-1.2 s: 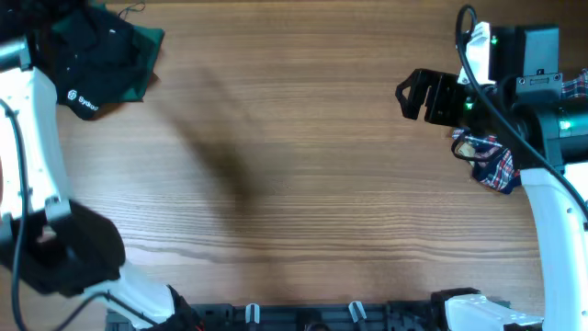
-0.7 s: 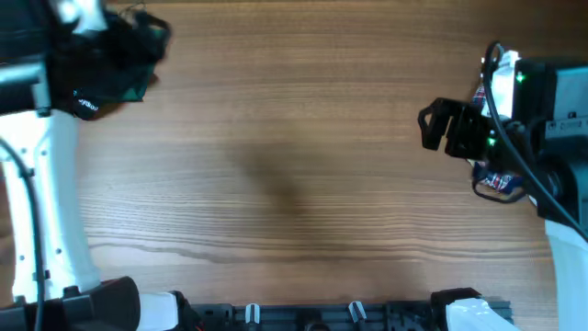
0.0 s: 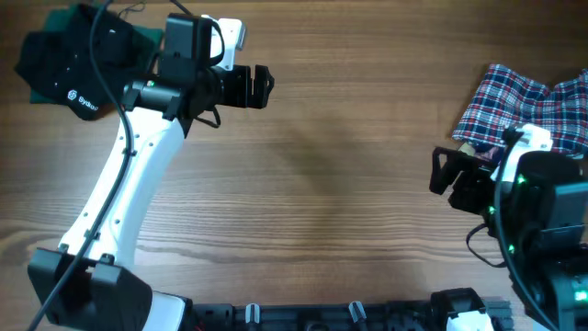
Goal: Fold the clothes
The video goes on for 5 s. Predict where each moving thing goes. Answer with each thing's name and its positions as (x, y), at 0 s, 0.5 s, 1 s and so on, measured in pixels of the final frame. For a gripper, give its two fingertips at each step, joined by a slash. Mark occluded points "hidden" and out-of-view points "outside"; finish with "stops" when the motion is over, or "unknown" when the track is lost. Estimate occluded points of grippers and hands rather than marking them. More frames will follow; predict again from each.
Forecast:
robot's left gripper: (227, 76)/(272, 83) (227, 76)/(272, 82) (227, 76)/(272, 82) (227, 76)/(272, 82) (227, 76)/(272, 82) (227, 76)/(272, 82) (227, 76)/(272, 82) (227, 76)/(272, 82) (227, 76)/(272, 82) (220, 96)/(265, 102) (208, 143)/(252, 153)
robot's right gripper: (437, 150)/(489, 165) (430, 128)/(477, 143) (423, 130)/(468, 147) (456, 130)/(503, 148) (442, 148)/(486, 151) (429, 161)/(474, 158) (420, 167)/(464, 164) stops

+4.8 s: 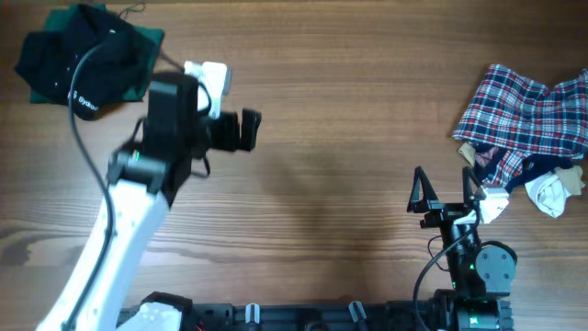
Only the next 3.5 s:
robot's left gripper: (212, 110)/(258, 119) (203, 168)/(247, 182) (176, 166)/(224, 178) (165, 166)/(215, 177) (167, 166)/(216, 177) (169, 173)/(216, 181) stops

